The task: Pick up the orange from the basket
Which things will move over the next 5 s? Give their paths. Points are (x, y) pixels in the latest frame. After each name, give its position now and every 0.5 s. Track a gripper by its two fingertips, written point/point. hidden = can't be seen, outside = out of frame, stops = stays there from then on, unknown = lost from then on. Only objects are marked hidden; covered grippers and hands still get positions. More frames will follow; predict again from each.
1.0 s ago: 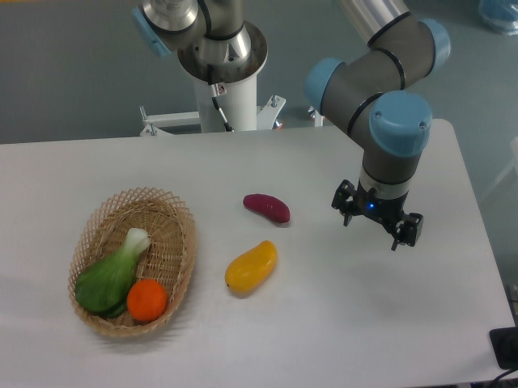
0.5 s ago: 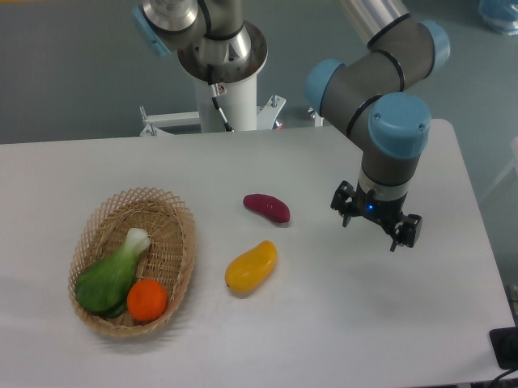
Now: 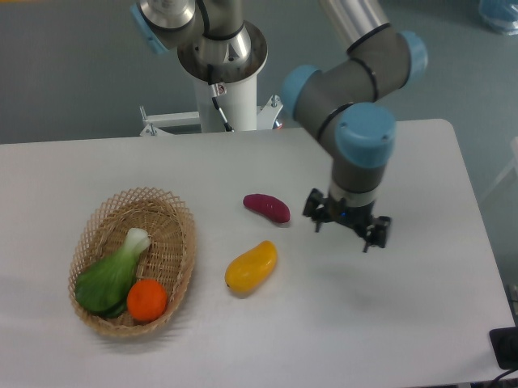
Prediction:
orange: (147, 300) (147, 300) (147, 300) (147, 300) (147, 300) (147, 300) (142, 301) (138, 299) (152, 294) (207, 277) (267, 263)
gripper: (362, 246)/(318, 228) (283, 261)/(238, 250) (239, 265)/(192, 258) (198, 272)/(151, 270) (172, 278)/(126, 276) (171, 287)/(124, 286) (163, 292)/(123, 291) (155, 292)/(126, 291) (164, 287)/(134, 286) (219, 274)/(189, 273) (285, 257)/(256, 252)

